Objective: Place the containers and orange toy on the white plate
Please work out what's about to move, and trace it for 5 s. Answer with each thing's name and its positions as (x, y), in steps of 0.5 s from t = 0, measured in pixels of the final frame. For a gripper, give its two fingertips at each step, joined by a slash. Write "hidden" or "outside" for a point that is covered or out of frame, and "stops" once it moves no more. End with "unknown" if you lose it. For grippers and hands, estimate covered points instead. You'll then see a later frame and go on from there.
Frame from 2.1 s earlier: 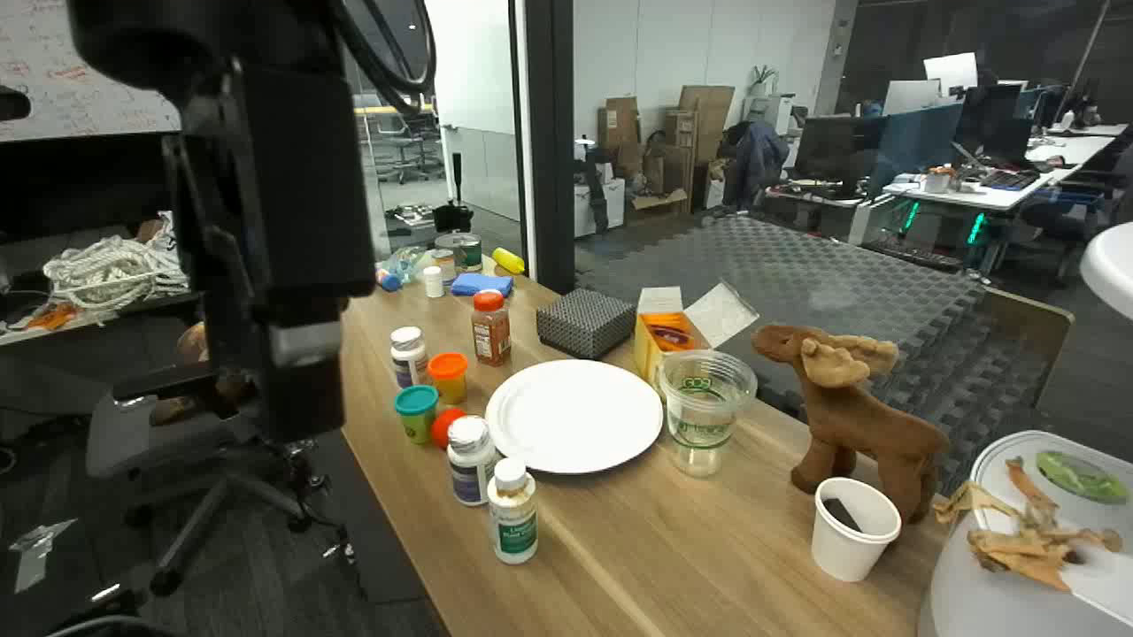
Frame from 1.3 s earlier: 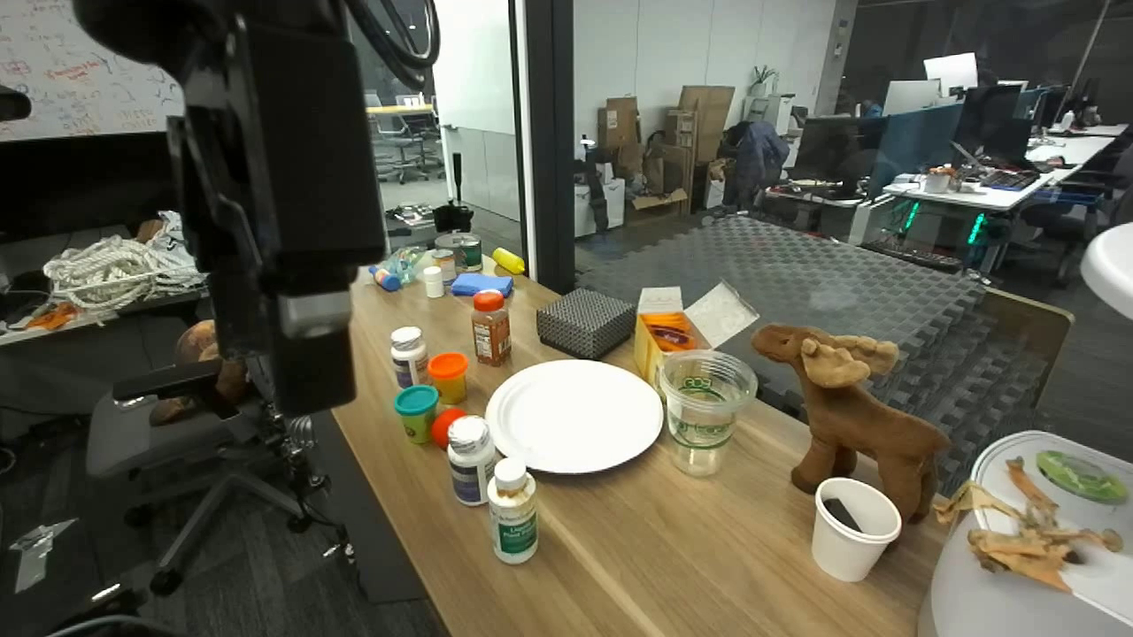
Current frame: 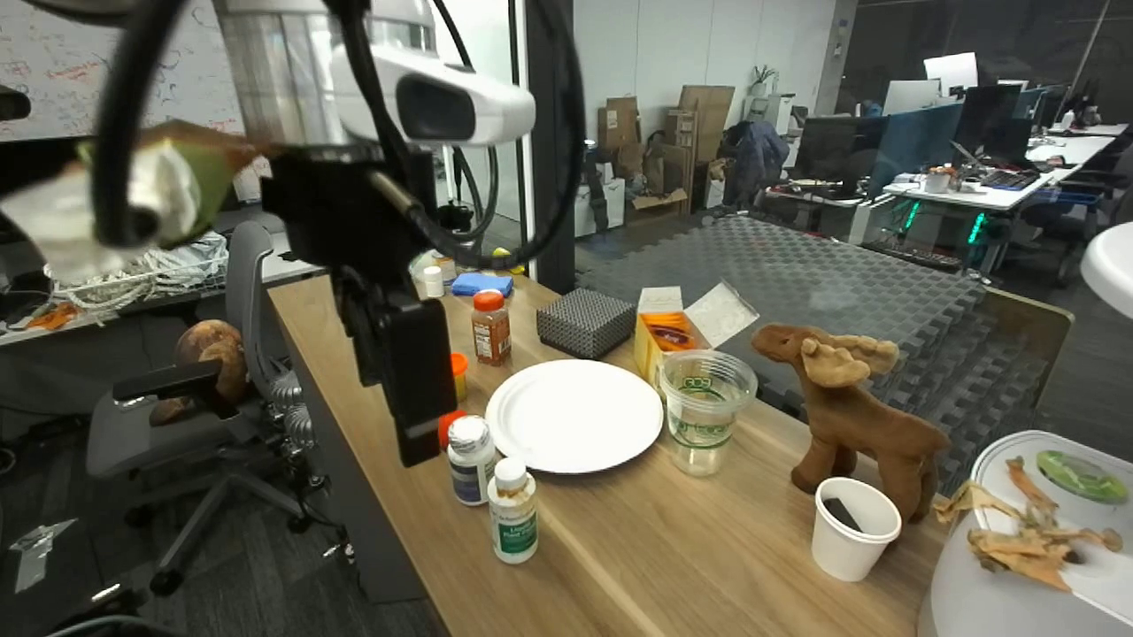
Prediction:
white bottle with green label: (513, 513) (513, 513) (513, 513) (513, 512) (513, 492) (524, 430) (558, 387) (598, 387) (614, 384) stops
gripper: (420, 456)/(377, 386) (484, 499)/(456, 420) (519, 521)/(498, 445) (529, 495)/(520, 459) (524, 481)/(520, 458) (536, 399)/(531, 383) (574, 356)/(566, 344) (614, 365)/(604, 355) (638, 363)/(625, 351) (627, 350)/(595, 324) (597, 313)/(562, 292)

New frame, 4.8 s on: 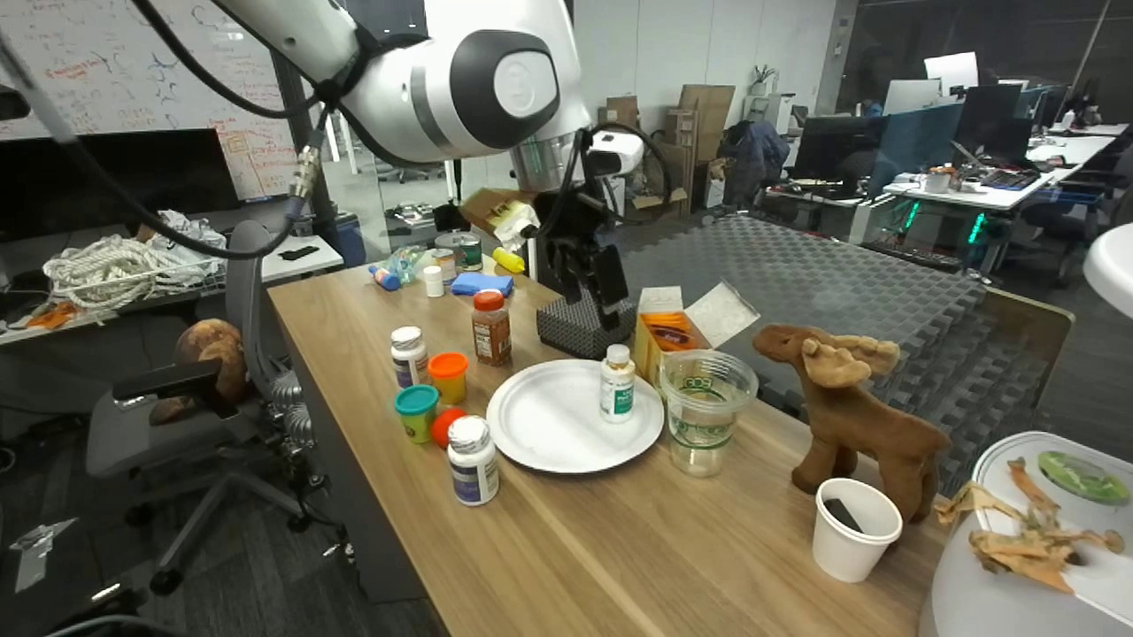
white bottle with purple label: (471, 462) (471, 462) (471, 462) (471, 462) (471, 462) (483, 462) (490, 451) (498, 420) (539, 398) (584, 406) (610, 410)
gripper: (612, 327)/(576, 304) (562, 326)/(528, 305) (517, 432)/(484, 389) (494, 467)/(460, 411) (475, 471)/(440, 415) (482, 470)/(462, 441) (494, 459)/(473, 435) (497, 420)/(478, 401) (550, 382)/(529, 365) (597, 406)/(576, 383) (615, 416)/(597, 390)

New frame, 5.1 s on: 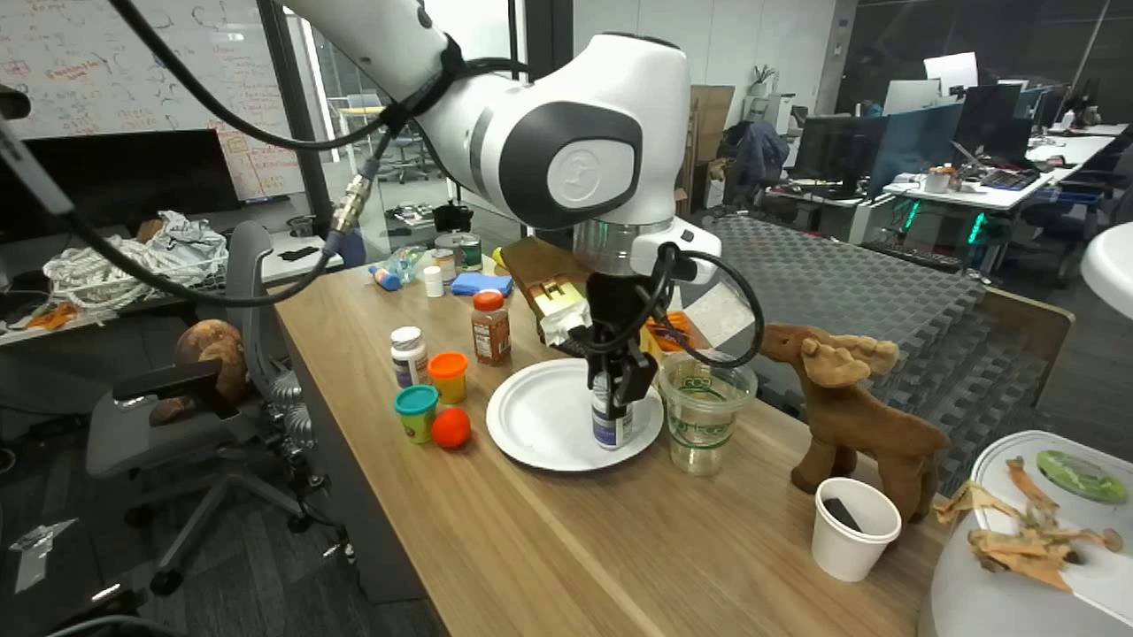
green tub with teal lid: (418, 414) (418, 414) (418, 414) (418, 414) (418, 414) (417, 412) (415, 408) (413, 403) (423, 387) (439, 366) (483, 379)
gripper: (615, 417)/(597, 391) (620, 415)/(588, 372) (560, 363)/(526, 330) (463, 396)/(443, 363) (425, 422)/(405, 378) (407, 430)/(384, 385) (420, 435)/(392, 393) (421, 422)/(397, 395) (430, 411)/(412, 394) (436, 380)/(419, 365) (510, 376)/(494, 358)

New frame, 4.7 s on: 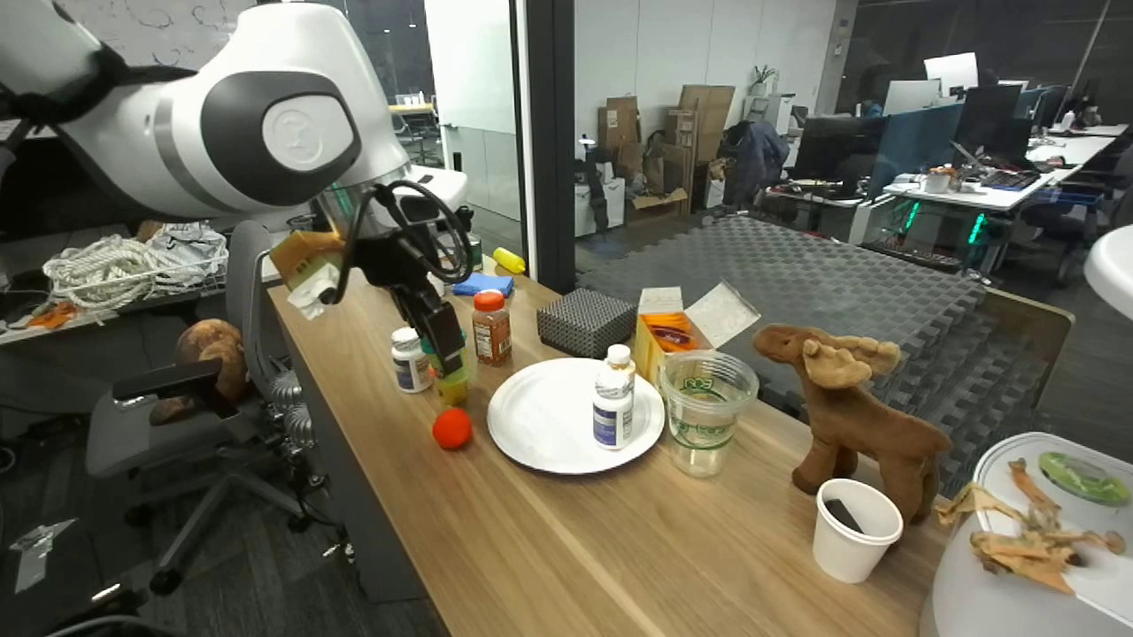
green tub with teal lid: (444, 359) (503, 389) (561, 419) (560, 434) stops
gripper: (453, 369)/(437, 354) (538, 393)/(522, 374) (568, 436)/(553, 412) (565, 453)/(551, 428) (567, 457)/(544, 414) (536, 403)/(502, 372) (512, 353)/(473, 334) (474, 375)/(433, 353) (459, 391)/(423, 363) stops

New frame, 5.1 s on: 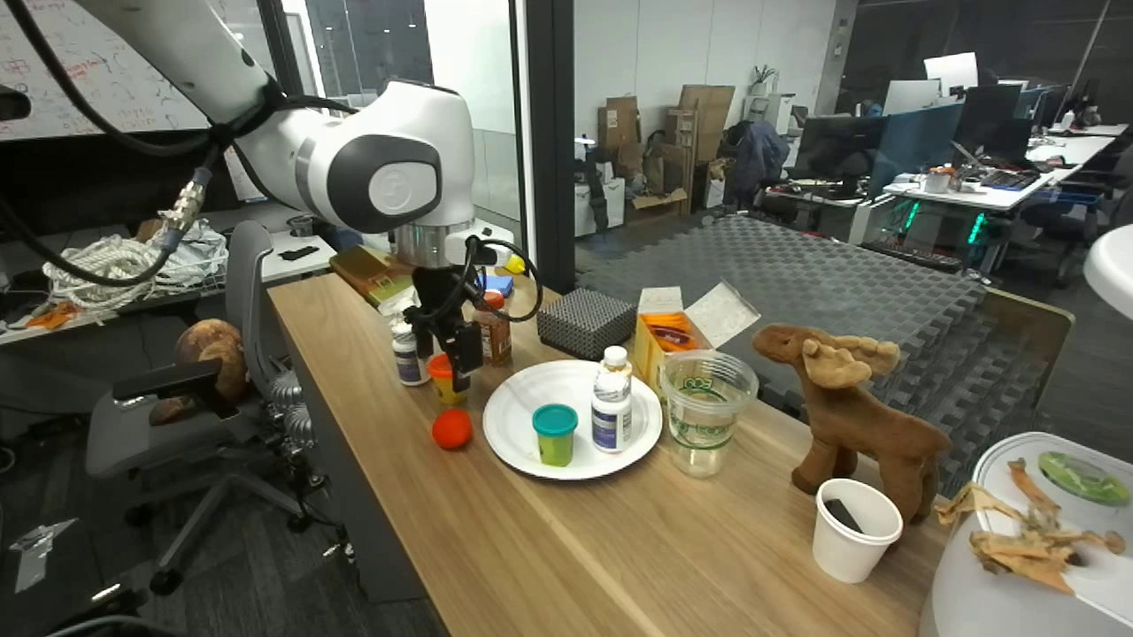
yellow tub with orange lid: (448, 377) (447, 374) (454, 363) (501, 340) (544, 366) (563, 389) (566, 398) stops
gripper: (461, 388)/(427, 358) (461, 379)/(440, 361) (464, 368)/(445, 352) (512, 340)/(492, 325) (562, 367)/(542, 350) (579, 397)/(559, 378) (582, 400)/(553, 371) (576, 387)/(543, 354) (529, 312)/(495, 291) (475, 296)/(437, 281) (488, 308)/(441, 297)

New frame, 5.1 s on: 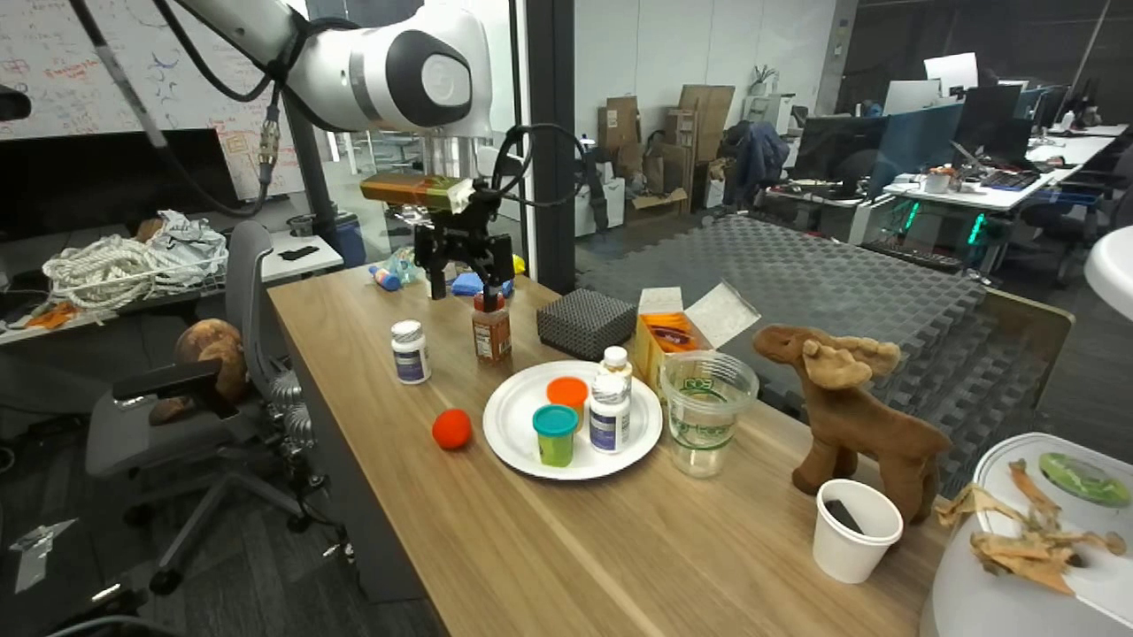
spice jar with red lid: (490, 329) (490, 329) (490, 329) (486, 327) (490, 316) (521, 289) (552, 280) (572, 302) (581, 323) stops
gripper: (491, 310)/(442, 299) (504, 318)/(453, 307) (501, 315)/(451, 303) (496, 315)/(464, 308) (496, 308)/(471, 302) (522, 275)/(499, 270) (559, 256)/(536, 254) (577, 282)/(554, 278) (588, 306)/(565, 296) (580, 317)/(558, 306) (578, 315)/(556, 304)

